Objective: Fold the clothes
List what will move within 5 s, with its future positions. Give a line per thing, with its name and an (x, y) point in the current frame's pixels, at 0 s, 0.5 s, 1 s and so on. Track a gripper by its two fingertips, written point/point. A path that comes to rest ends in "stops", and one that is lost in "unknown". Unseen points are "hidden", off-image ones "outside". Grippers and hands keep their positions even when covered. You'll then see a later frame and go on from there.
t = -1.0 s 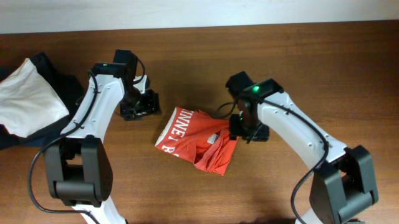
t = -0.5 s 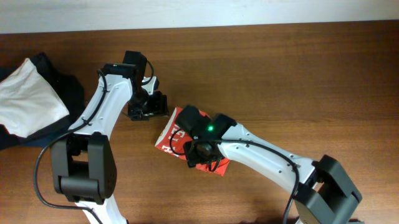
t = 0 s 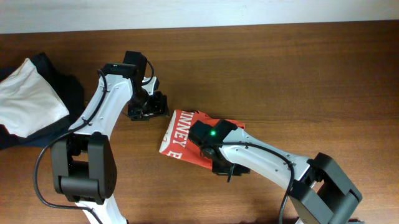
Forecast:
red T-shirt with white lettering: (201, 138) (201, 142) (201, 142) (201, 142) (217, 142) (220, 142) (181, 126) (114, 99) (48, 72) (33, 75) (32, 86)
robot's left gripper: (150, 119)/(169, 116) (150, 121)/(169, 117) (153, 121)/(172, 118) (153, 122)/(172, 119) (153, 123)/(171, 120) (168, 117)/(185, 117) (203, 132)/(203, 132) (111, 77)/(113, 77) (21, 60)/(22, 60) outside (14, 70)/(44, 54)
robot's right gripper: (236, 171)/(237, 171) (215, 139)/(227, 138) (212, 138)/(216, 138) (205, 132)/(218, 132) (232, 136)/(232, 136) (238, 132)/(252, 133) (251, 138)/(265, 139) (295, 130)/(309, 134) (295, 131)/(310, 135) (296, 133)/(310, 136) (280, 112)/(310, 120)

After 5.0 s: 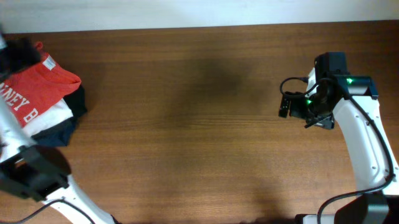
robot's left gripper: (14, 70)/(44, 54) (129, 119)/(157, 116) (113, 136)/(147, 140) (105, 141)/(142, 147) (106, 141)/(143, 147) (106, 141)/(143, 147) (106, 142)/(142, 147) (109, 137)/(144, 140) (107, 142)/(141, 142) stops
robot's right gripper: (280, 112)/(310, 120) (272, 141)/(302, 148) (282, 151)/(315, 151) (282, 157)/(316, 154) (280, 134)/(316, 126) (273, 139)/(305, 132) stops

